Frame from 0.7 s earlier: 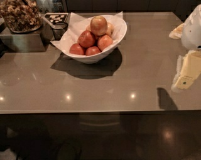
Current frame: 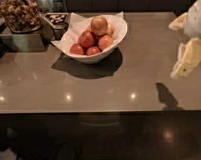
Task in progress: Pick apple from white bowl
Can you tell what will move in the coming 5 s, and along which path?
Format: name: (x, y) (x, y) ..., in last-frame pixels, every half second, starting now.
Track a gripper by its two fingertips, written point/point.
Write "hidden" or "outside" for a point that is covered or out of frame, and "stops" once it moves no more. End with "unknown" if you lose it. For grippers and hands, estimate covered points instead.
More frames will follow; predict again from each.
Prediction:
robot gripper: (174, 77)/(170, 27) (171, 66)/(170, 18) (168, 56)/(169, 10) (153, 45)/(157, 5) (138, 36)/(143, 1) (136, 35)/(141, 0) (127, 36)/(130, 2) (117, 37)/(120, 2) (112, 34)/(114, 7) (110, 30)/(112, 12) (107, 32)/(109, 12)

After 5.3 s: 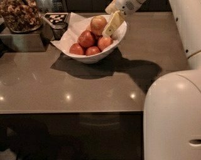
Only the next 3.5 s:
red-yellow apple: (99, 25) (99, 25) (99, 25) (99, 25) (99, 25) (98, 25) (98, 23) (98, 20)
robot gripper: (105, 35)/(106, 11) (100, 36)/(102, 12) (97, 37)/(99, 13) (95, 37)/(97, 15) (93, 37)/(95, 16) (92, 34)/(94, 18) (92, 33)/(94, 16) (92, 31)/(93, 14)

